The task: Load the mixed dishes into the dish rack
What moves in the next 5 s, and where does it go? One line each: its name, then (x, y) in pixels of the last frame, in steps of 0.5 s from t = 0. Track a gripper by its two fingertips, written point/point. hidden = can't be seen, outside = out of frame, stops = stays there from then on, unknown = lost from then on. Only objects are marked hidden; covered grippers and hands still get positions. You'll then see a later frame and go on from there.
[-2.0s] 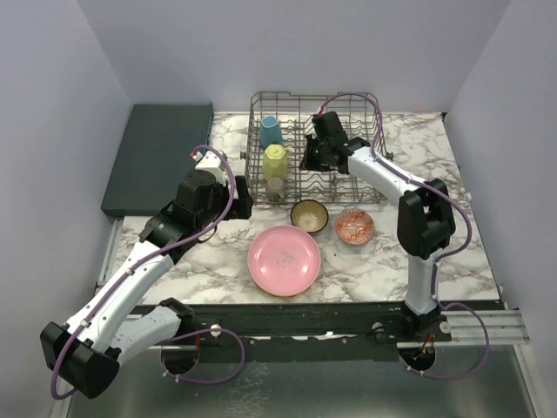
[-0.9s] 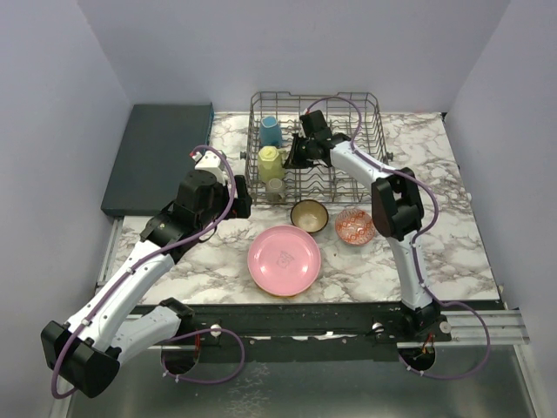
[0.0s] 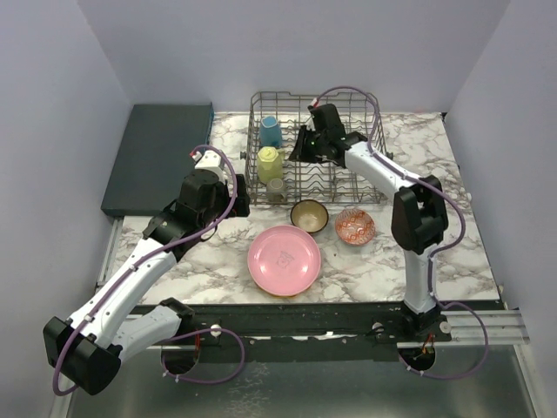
orange and blue patterned bowl: (355, 226) (355, 226) (355, 226) (355, 226) (355, 226) (355, 226) (354, 226) (352, 226) (359, 221) (355, 211) (331, 207)
robot's left gripper: (216, 197)/(248, 198) (216, 198)/(247, 198) (223, 201)/(253, 202) (225, 202)/(255, 204) (226, 203)/(255, 204) (226, 203)/(256, 204) (226, 203)/(256, 204) (227, 203)/(256, 205) (237, 206)/(265, 208) (248, 196)/(275, 196) (253, 200)/(280, 197)
robot's right gripper: (290, 159)/(293, 160) (302, 159)/(316, 159) (333, 186)/(351, 187) (355, 218)/(376, 222) (362, 232)/(382, 240) (365, 236)/(378, 243) (367, 235)/(372, 239) (371, 236)/(371, 236) (379, 229)/(379, 229) (375, 216)/(375, 216) (351, 209)/(351, 209)

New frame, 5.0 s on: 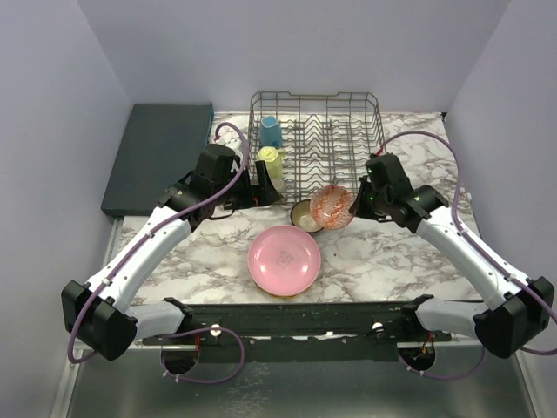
orange and blue patterned bowl: (332, 207) (309, 200) (297, 201) (286, 201) (281, 202) (280, 203) (280, 204) (277, 197) (273, 187) stops
robot's left gripper: (252, 200)/(279, 197) (254, 202)/(281, 199) (255, 203)/(280, 200) (257, 206)/(275, 204) (263, 206)/(268, 205) (264, 206)/(264, 206) (267, 207)/(267, 207) (265, 200)/(265, 200) (265, 192)/(266, 192) stops
robot's right gripper: (354, 210)/(354, 210) (331, 200)/(331, 200) (312, 197)/(312, 197) (304, 196)/(304, 196) (303, 198)/(303, 198) (298, 198)/(303, 197) (296, 194)/(316, 190) (306, 184)/(329, 185) (296, 189)/(312, 190) (290, 187)/(301, 189) (289, 186)/(295, 189)

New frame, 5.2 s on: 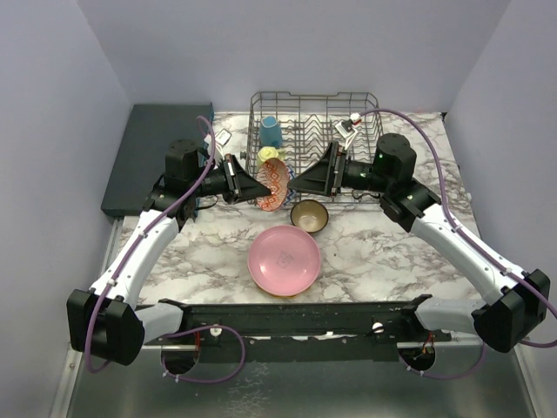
orange and blue patterned bowl: (275, 185) (274, 185) (272, 185) (272, 184) (273, 184) (278, 180) (309, 162) (338, 147) (348, 141) (352, 143) (355, 140)
robot's left gripper: (270, 190)/(270, 190) (268, 190)/(269, 190) (265, 190)/(265, 190) (263, 191)/(263, 191) (259, 192)/(264, 189) (252, 194)/(263, 188) (243, 194)/(257, 189) (237, 213)/(252, 209) (235, 222)/(251, 219) stops
robot's right gripper: (289, 184)/(295, 188) (287, 181)/(292, 187) (283, 180)/(289, 187) (280, 181)/(287, 186) (280, 182)/(287, 188) (286, 177)/(296, 181) (311, 155)/(327, 158) (331, 144)/(352, 145) (337, 131)/(359, 129) (340, 141)/(359, 135) (344, 141)/(360, 134)

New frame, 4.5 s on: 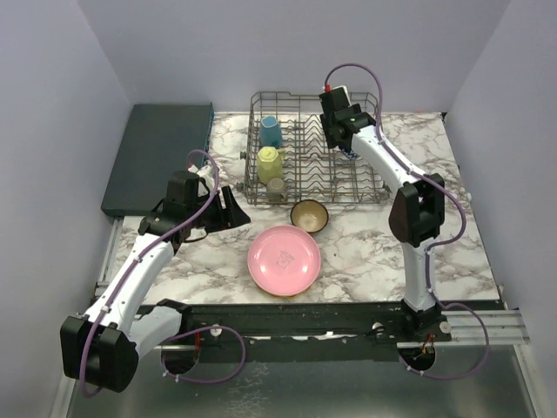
robot's right gripper: (340, 141)/(359, 135) (343, 142)/(360, 134) (348, 134)/(364, 126) (350, 137)/(366, 129) (350, 141)/(365, 132) (350, 140)/(365, 132) (347, 140)/(367, 131) (344, 144)/(365, 134) (342, 131)/(365, 123) (345, 119)/(371, 112) (346, 122)/(374, 117)

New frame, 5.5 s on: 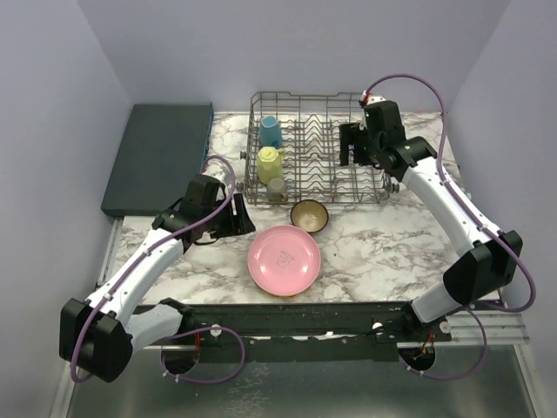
brown bowl with beige interior: (309, 216) (309, 216) (309, 216) (309, 216) (308, 216) (310, 215) (316, 216) (324, 214) (321, 209) (304, 202) (288, 207)
robot's left gripper: (237, 230)/(255, 228) (242, 226)/(260, 223) (245, 225)/(264, 223) (245, 226)/(264, 223) (245, 225)/(264, 223) (244, 225)/(264, 223) (244, 225)/(264, 223) (245, 220)/(266, 218) (254, 212)/(275, 210) stops
robot's right gripper: (342, 156)/(369, 154) (336, 195)/(357, 195) (329, 204)/(343, 206) (325, 212)/(336, 214) (321, 219)/(327, 219) (327, 217)/(327, 217) (334, 216)/(334, 216) (343, 216)/(344, 216) (339, 208)/(340, 208) (322, 201)/(322, 201) (307, 202)/(307, 202)

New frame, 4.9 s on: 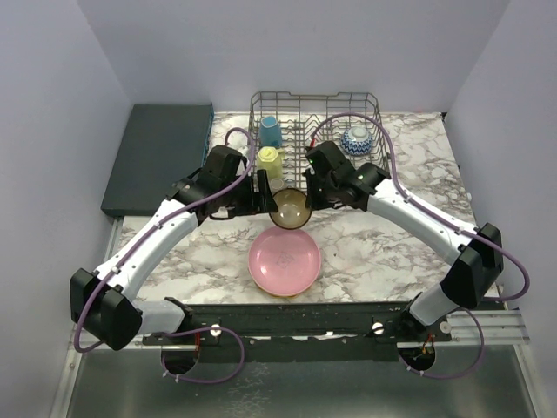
brown bowl with beige interior: (290, 208) (283, 207) (279, 211) (278, 213) (277, 217) (277, 214) (275, 205) (277, 199) (278, 196) stops
robot's left gripper: (256, 211)/(278, 209) (258, 213)/(278, 210) (261, 213)/(274, 212) (263, 216)/(265, 216) (261, 220)/(263, 220) (265, 218)/(267, 218) (263, 210)/(264, 209) (269, 205)/(270, 204) (270, 202)/(271, 201) stops
robot's right gripper: (310, 204)/(310, 204) (300, 204)/(300, 204) (298, 206)/(298, 206) (297, 206)/(299, 206) (288, 201)/(306, 198) (295, 196)/(318, 194) (302, 194)/(322, 196) (293, 199)/(307, 202) (291, 195)/(301, 200) (291, 192)/(299, 198) (289, 190)/(296, 198)

